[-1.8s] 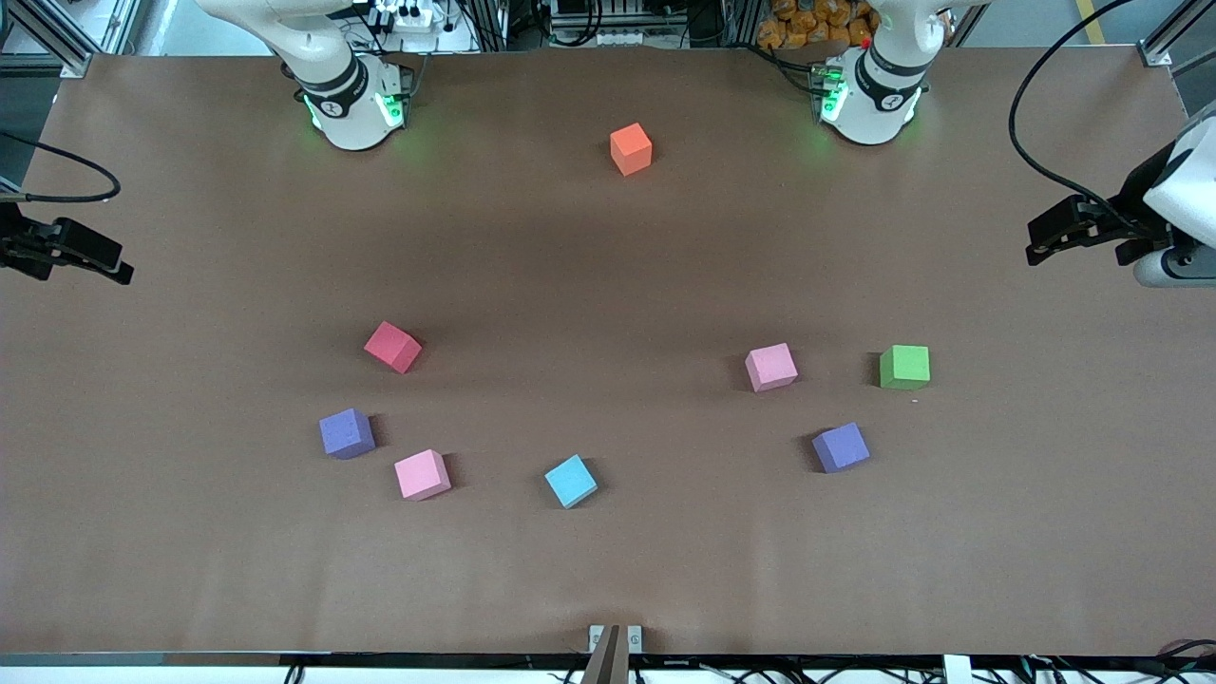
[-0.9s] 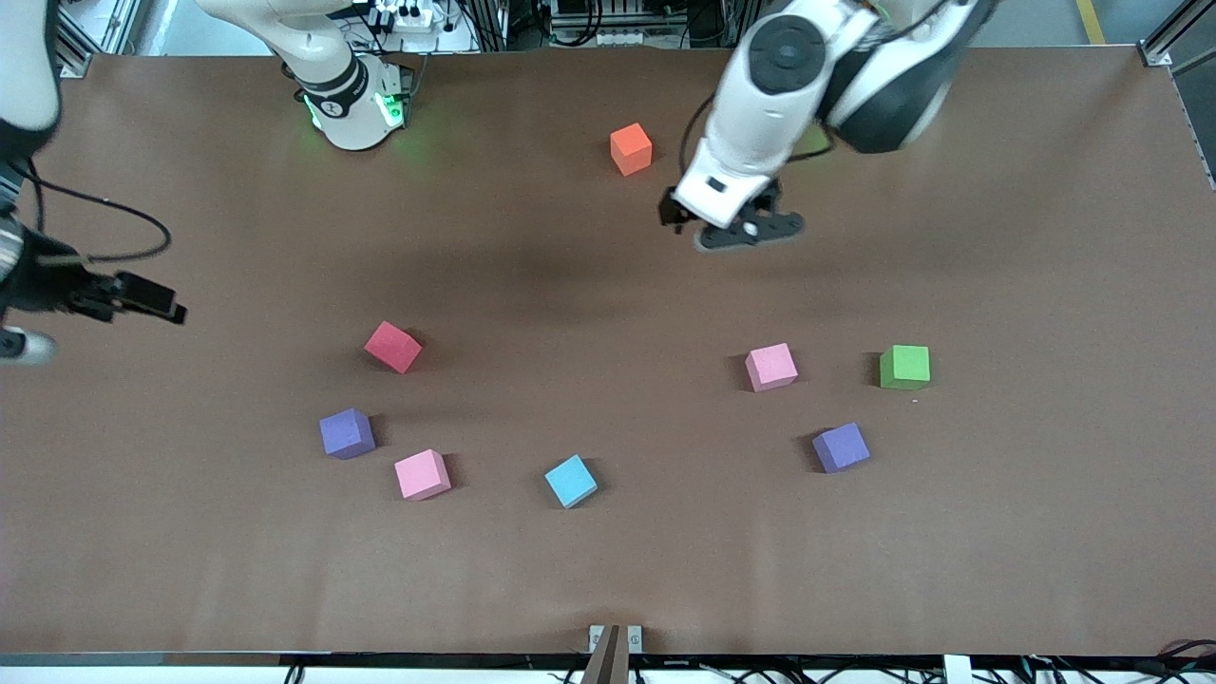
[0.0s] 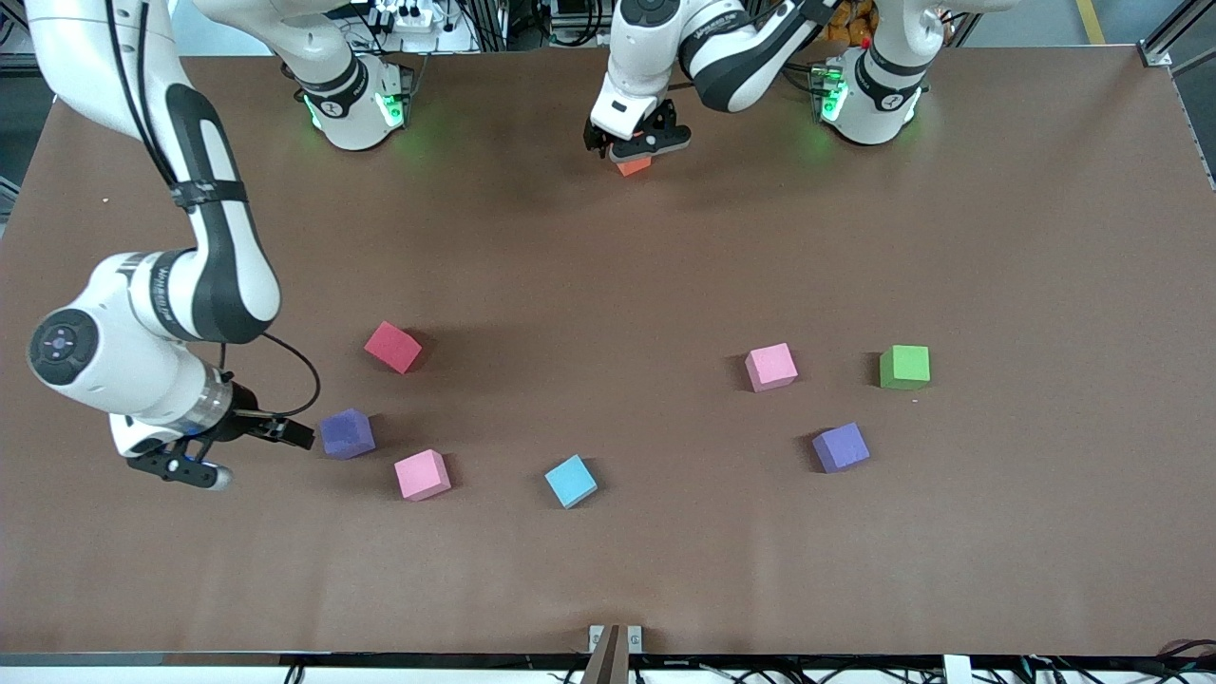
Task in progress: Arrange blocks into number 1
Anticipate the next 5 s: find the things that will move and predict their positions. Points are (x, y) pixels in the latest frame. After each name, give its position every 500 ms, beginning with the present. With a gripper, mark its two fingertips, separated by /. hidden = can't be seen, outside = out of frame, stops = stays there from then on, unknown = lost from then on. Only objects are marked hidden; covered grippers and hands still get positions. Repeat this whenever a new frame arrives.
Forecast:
purple block: (348, 433) (348, 433) (348, 433) (348, 433) (347, 434) (344, 436) (334, 440) (326, 443) (323, 443) (316, 444) (309, 443)
robot's right gripper: (259, 431)/(310, 443) (294, 440)/(349, 431) (312, 441)/(364, 429) (317, 443)/(369, 430) (323, 443)/(370, 429) (330, 445)/(362, 436) (311, 448)/(345, 442) (311, 447)/(345, 441) (308, 448)/(341, 442) (303, 448)/(337, 443) (284, 451)/(319, 449)

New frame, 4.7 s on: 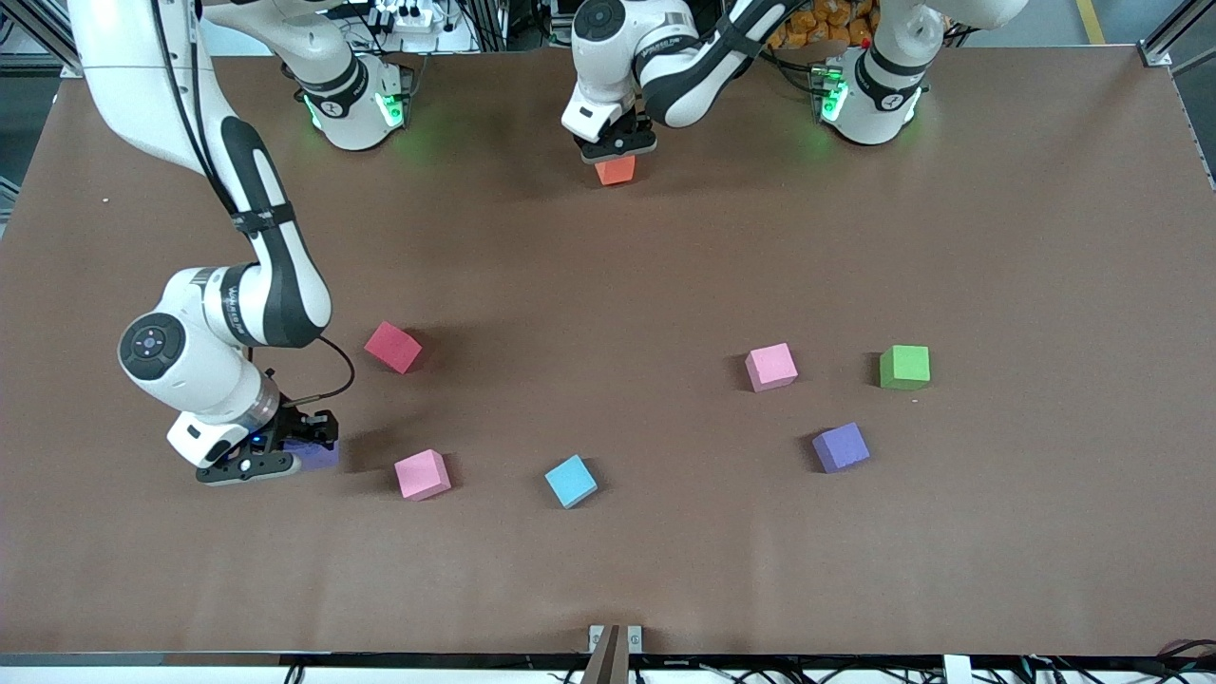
purple block: (312, 445) (308, 442) (308, 435) (317, 422) (342, 397) (412, 347) (501, 281) (591, 214) (615, 192) stops
robot's left gripper: (600, 155)/(626, 150) (603, 149)/(629, 149) (605, 148)/(631, 149) (596, 148)/(636, 148) (586, 164)/(632, 160) (642, 244)/(692, 229) (734, 323)/(785, 307) (763, 368)/(813, 356) (750, 377)/(798, 365) (746, 375)/(793, 363) (748, 373)/(780, 365)
robot's right gripper: (295, 451)/(330, 445) (287, 448)/(321, 450) (291, 435)/(324, 438) (306, 419)/(338, 424) (328, 396)/(361, 400) (399, 343)/(431, 347) (526, 274)/(557, 276) (594, 209)/(623, 208) (601, 189)/(630, 188) (600, 185)/(629, 183) (595, 181)/(635, 178)

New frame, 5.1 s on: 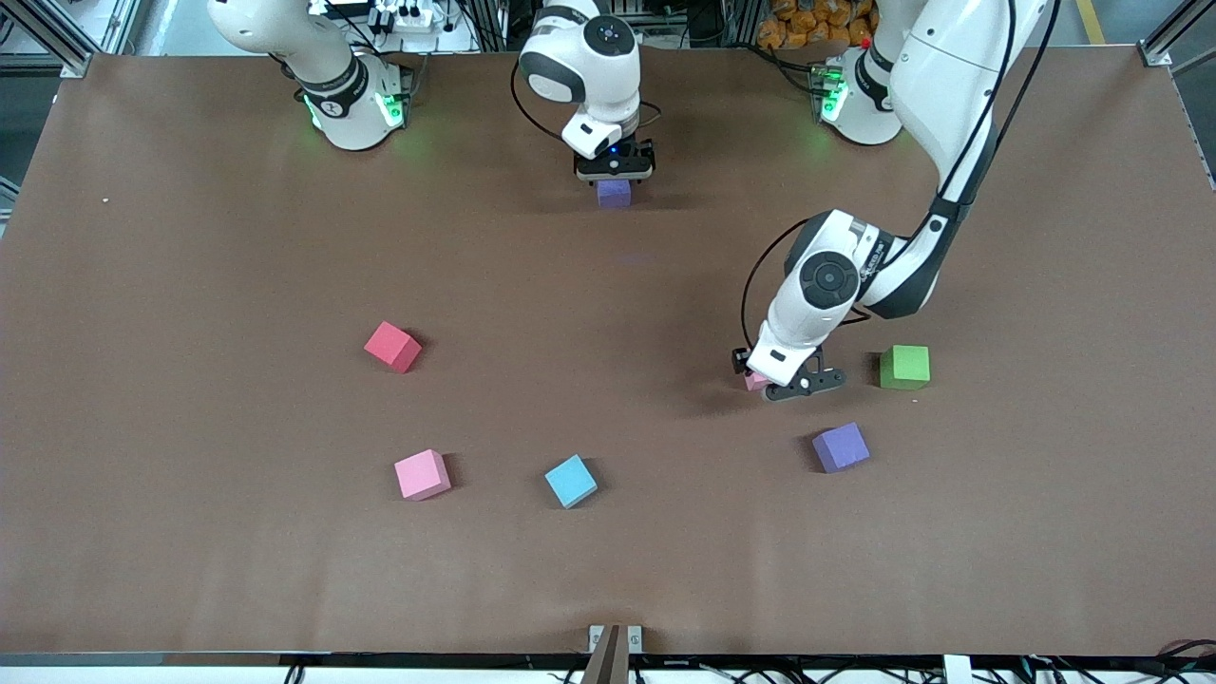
pink block: (766, 367) (740, 357) (703, 328) (654, 279) (619, 242) (615, 228) (614, 217) stops
pink block: (422, 475) (422, 475) (422, 475) (422, 475) (422, 475) (422, 475) (422, 475) (422, 475) (422, 475) (431, 470) (450, 456)
robot's left gripper: (746, 372)/(778, 365) (729, 368)/(762, 362) (672, 325)/(704, 321) (615, 268)/(647, 264) (600, 243)/(631, 240) (595, 228)/(625, 226) (596, 218)/(626, 215) (595, 207)/(625, 205) (587, 210)/(632, 206) (592, 260)/(640, 250) (645, 339)/(693, 319)
robot's right gripper: (594, 180)/(637, 178) (573, 197)/(620, 197) (462, 235)/(509, 250) (365, 304)/(406, 327) (319, 390)/(377, 387) (389, 431)/(444, 421) (397, 442)/(450, 428) (389, 468)/(442, 452) (391, 478)/(443, 463) (401, 481)/(445, 469) (430, 460)/(465, 456)

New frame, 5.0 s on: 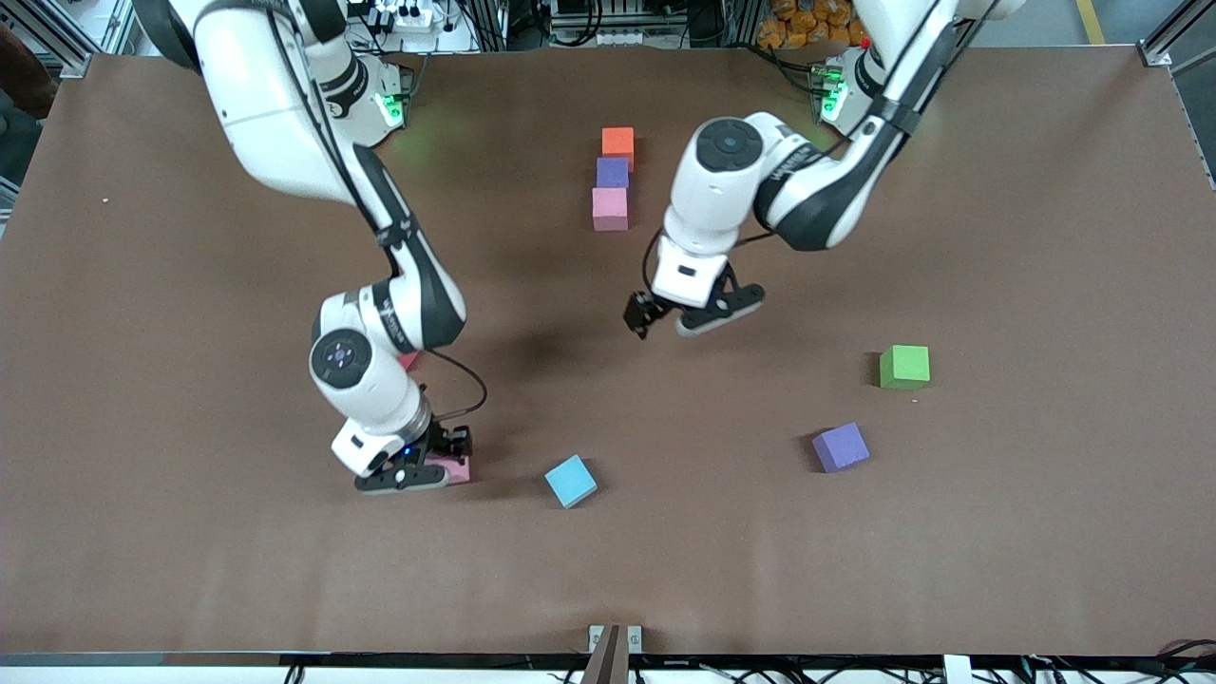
pink block: (445, 464) (516, 364) (583, 271) (598, 251) (609, 239) stops
purple block: (840, 448) (840, 448) (840, 448) (840, 448) (840, 448) (840, 448) (840, 448) (836, 448) (798, 439) (707, 398) (633, 337)
robot's left gripper: (639, 334)/(687, 314) (731, 389)/(776, 362) (809, 415)/(855, 391) (838, 426)/(888, 409) (832, 443)/(882, 425) (828, 455)/(877, 437) (826, 456)/(874, 438) (825, 453)/(858, 442) (786, 445)/(818, 440) (684, 394)/(715, 388) (614, 330)/(643, 325)
robot's right gripper: (425, 466)/(460, 461) (522, 330)/(556, 328) (567, 268)/(599, 269) (585, 246)/(616, 245) (594, 237)/(625, 235) (594, 234)/(636, 232) (529, 277)/(577, 283) (394, 340)/(441, 355) (271, 331)/(329, 343) (186, 298)/(252, 310) (126, 264)/(197, 274)

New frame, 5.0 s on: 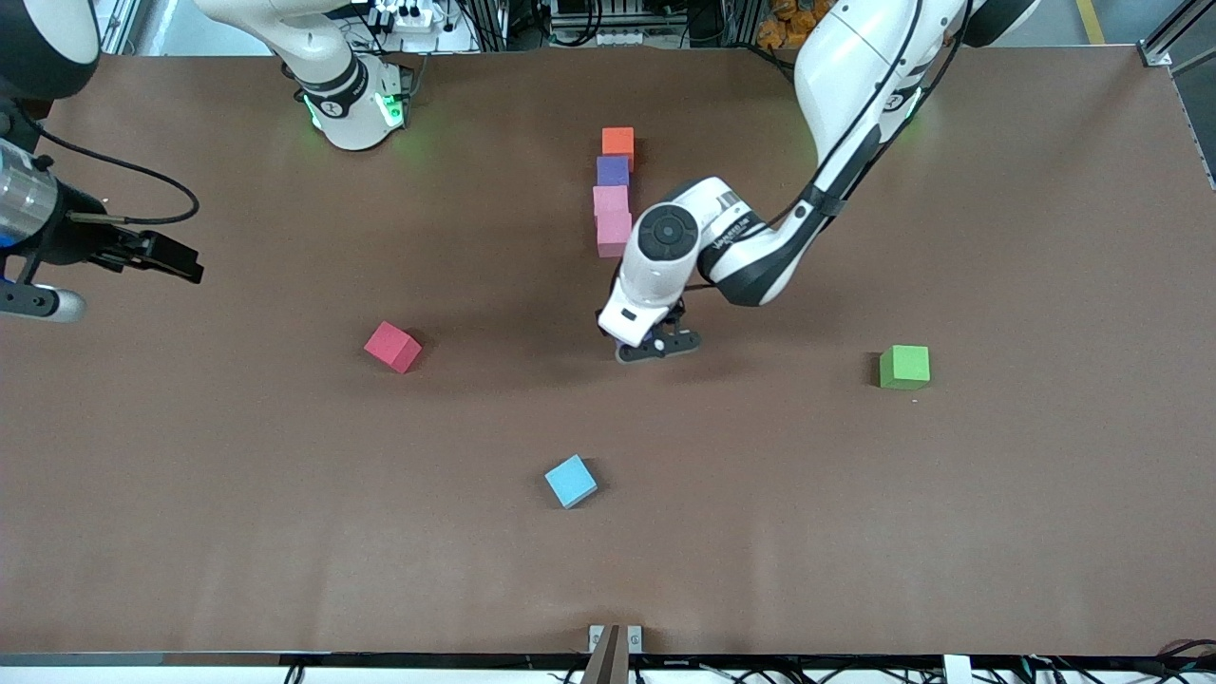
purple block: (635, 340) (617, 297) (614, 281) (612, 275) stops
robot's left gripper: (617, 334)/(646, 329) (595, 294)/(624, 288) (598, 281)/(626, 277) (595, 271)/(623, 270) (597, 268)/(625, 267) (587, 262)/(627, 261) (585, 279)/(634, 277) (647, 348)/(702, 335) (780, 391)/(841, 380) (960, 338)/(1036, 330) (1085, 287)/(1170, 282)
robot's right gripper: (128, 266)/(199, 276) (117, 262)/(188, 273) (113, 262)/(185, 273) (111, 263)/(182, 274) (109, 264)/(180, 274) (105, 265)/(177, 274) (105, 265)/(177, 274) (90, 266)/(162, 274) stops

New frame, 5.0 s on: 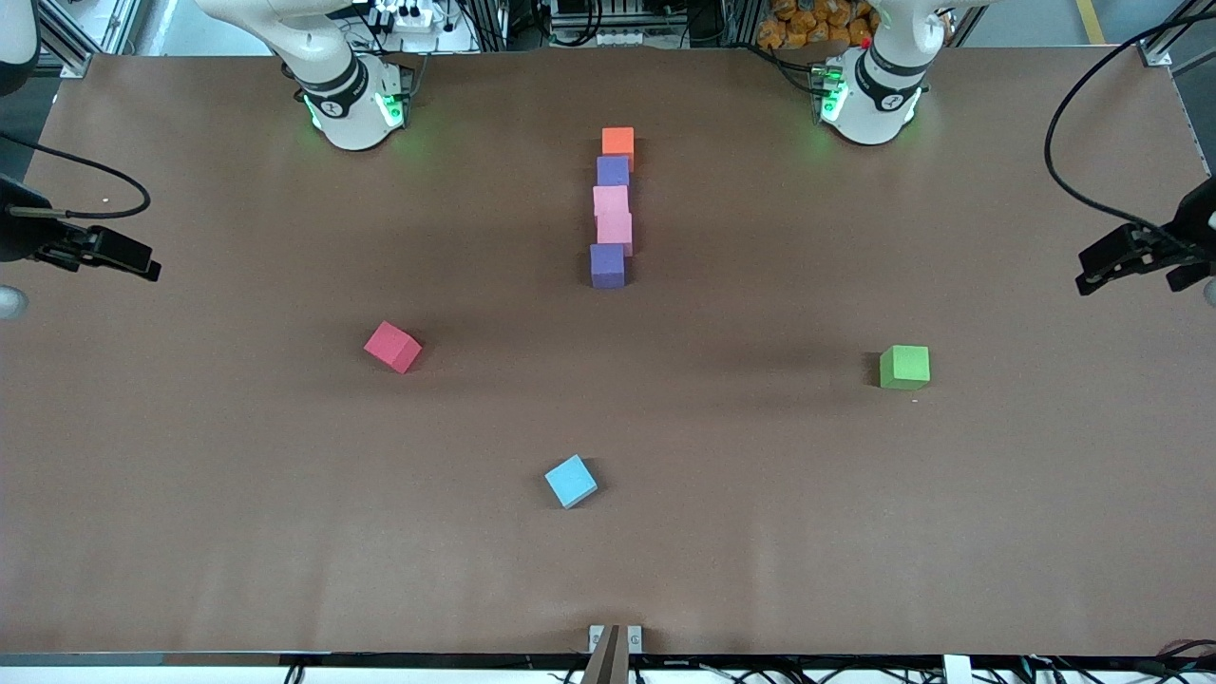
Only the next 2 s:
robot's left gripper: (1083, 290)/(1168, 285) (1038, 264)/(1126, 266) stops

